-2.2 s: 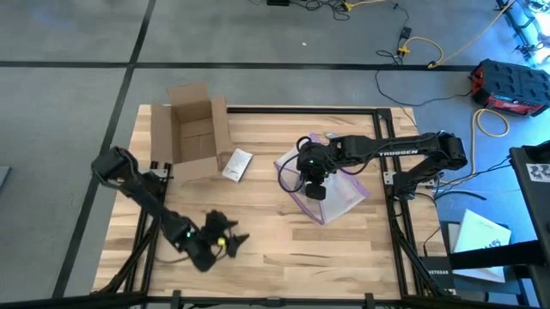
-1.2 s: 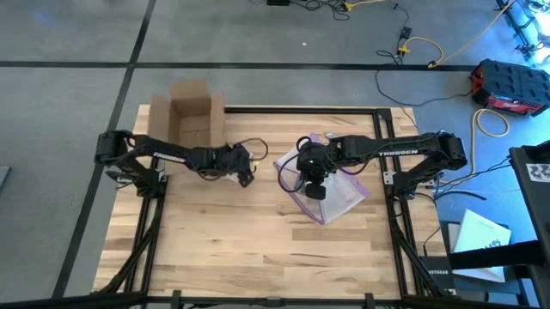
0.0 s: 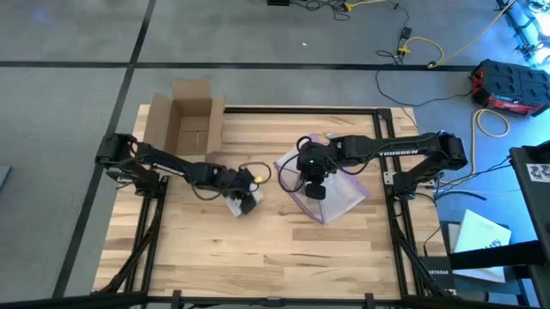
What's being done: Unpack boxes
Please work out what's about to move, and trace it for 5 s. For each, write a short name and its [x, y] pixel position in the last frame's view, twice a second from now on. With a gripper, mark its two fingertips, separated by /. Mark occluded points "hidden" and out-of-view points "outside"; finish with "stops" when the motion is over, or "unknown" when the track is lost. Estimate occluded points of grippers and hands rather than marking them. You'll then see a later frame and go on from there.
small white box: [244, 200] [242, 211] [241, 220] [241, 220] [241, 220] [241, 220] [241, 220] [242, 220] [242, 217] [242, 217] [248, 214]
robot's left gripper: [249, 193]/[255, 202] [245, 206]/[248, 217] [234, 219]/[236, 237] [243, 222]/[242, 243] [237, 212]/[237, 234] [239, 209]/[237, 232] [242, 210]/[240, 232] [242, 207]/[239, 229] [242, 204]/[239, 226] [240, 208]/[239, 229] [242, 212]/[241, 229]

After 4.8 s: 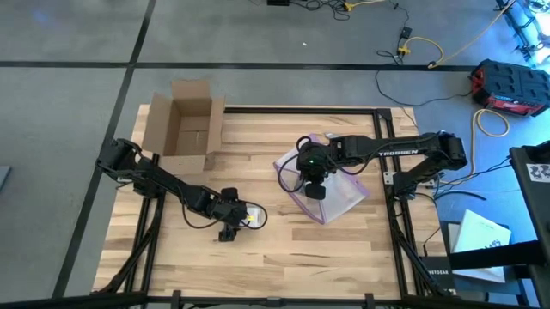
small white box: [243, 217] [256, 208] [268, 199] [281, 190] [289, 181] [290, 178] [290, 176] [290, 182] [290, 190] [294, 195] [295, 197]
robot's left gripper: [241, 210]/[240, 230] [251, 215]/[252, 233] [270, 200]/[273, 216] [276, 194]/[282, 207] [283, 187]/[291, 197] [287, 180]/[295, 190] [287, 179]/[295, 189] [284, 181]/[293, 191] [289, 187]/[294, 201] [288, 183]/[294, 200] [284, 185]/[290, 202]

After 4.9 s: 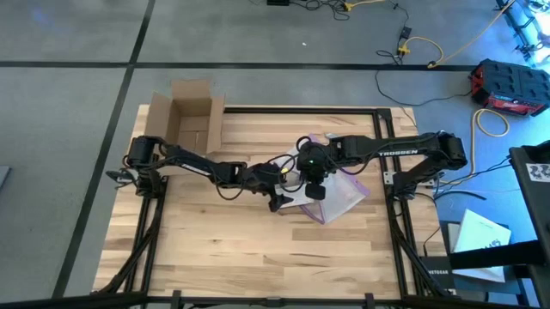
small white box: [295, 197] [295, 197] [295, 197] [295, 197] [296, 197] [298, 199] [299, 200] [299, 201] [300, 199] [302, 193] [305, 187]
robot's left gripper: [287, 182]/[293, 199] [284, 188]/[289, 206] [276, 190]/[282, 210] [268, 192]/[271, 205] [271, 189]/[273, 201] [277, 194]/[279, 206] [284, 192]/[286, 205] [279, 181]/[284, 192] [276, 217]/[274, 230] [288, 212]/[288, 214] [289, 184]/[289, 185]

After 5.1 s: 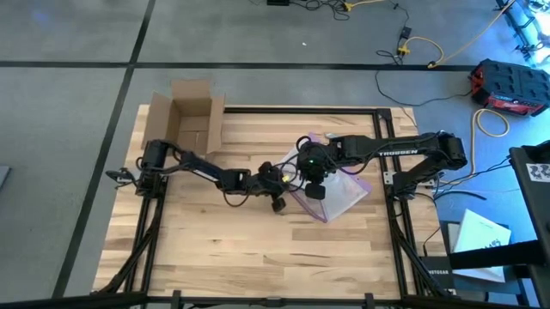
small white box: [305, 185] [305, 180] [305, 175] stops
robot's left gripper: [290, 186]/[290, 187] [289, 189]/[290, 190] [291, 177]/[291, 178] [293, 176]/[293, 177] [293, 200]/[294, 201] [260, 204]/[260, 205] [258, 213]/[257, 213] [246, 209]/[246, 210] stops
robot's right gripper: [304, 178]/[304, 178] [304, 178]/[304, 178] [303, 178]/[303, 178] [303, 178]/[303, 178] [300, 177]/[300, 177] [297, 177]/[297, 176] [289, 177]/[289, 177] [286, 209]/[292, 194] [297, 219]/[303, 201] [305, 219]/[309, 204] [310, 216]/[314, 203]

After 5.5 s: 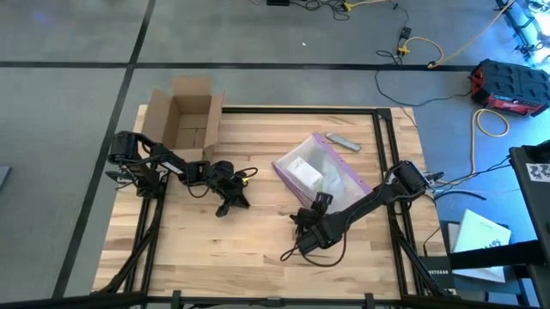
small white box: [304, 173] [304, 173] [300, 170] [297, 168] [293, 164] hidden hidden hidden hidden hidden hidden
mesh pouch with purple zipper: [322, 179] [320, 179] [313, 179] [305, 178] [298, 175] [298, 182] [299, 189] [292, 183] [282, 179] stops
robot's left gripper: [249, 206]/[249, 207] [250, 205]/[249, 206] [256, 199]/[256, 200] [264, 178]/[264, 179] [262, 176]/[262, 178] [265, 154]/[265, 155] [264, 176]/[264, 177] [243, 194]/[242, 198] [257, 206]/[256, 218] [269, 198]/[272, 218] [257, 178]/[266, 195]
robot's right gripper: [310, 213]/[312, 205] [311, 206]/[311, 206] [307, 198]/[307, 198] [298, 192]/[298, 192] [298, 184]/[298, 184] [293, 178]/[293, 178] [290, 175]/[290, 175] [273, 164]/[273, 164] [263, 158]/[263, 158] [257, 162]/[257, 162] [255, 164]/[255, 164]

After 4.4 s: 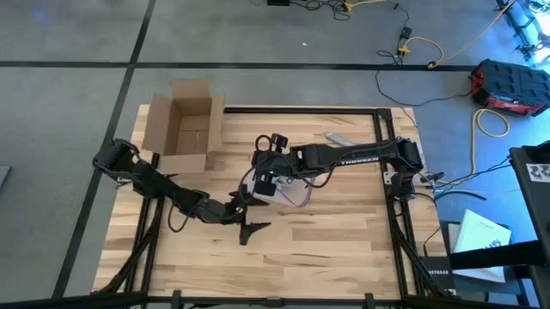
robot's left gripper: [270, 205]/[271, 223] [258, 181]/[266, 199] [256, 168]/[265, 185] [255, 168]/[263, 182] [258, 175]/[259, 175] [259, 177]/[259, 177] [257, 172]/[257, 172] [254, 163]/[254, 163] stops
robot's right gripper: [258, 161]/[258, 161] [257, 163]/[257, 163] [252, 163]/[252, 163] [252, 164]/[252, 164] [253, 164]/[253, 164] [277, 164]/[277, 151] [321, 169]/[322, 157] [329, 184]/[328, 174] [323, 182]/[323, 172] [313, 187]/[313, 176] [307, 180]/[307, 179]

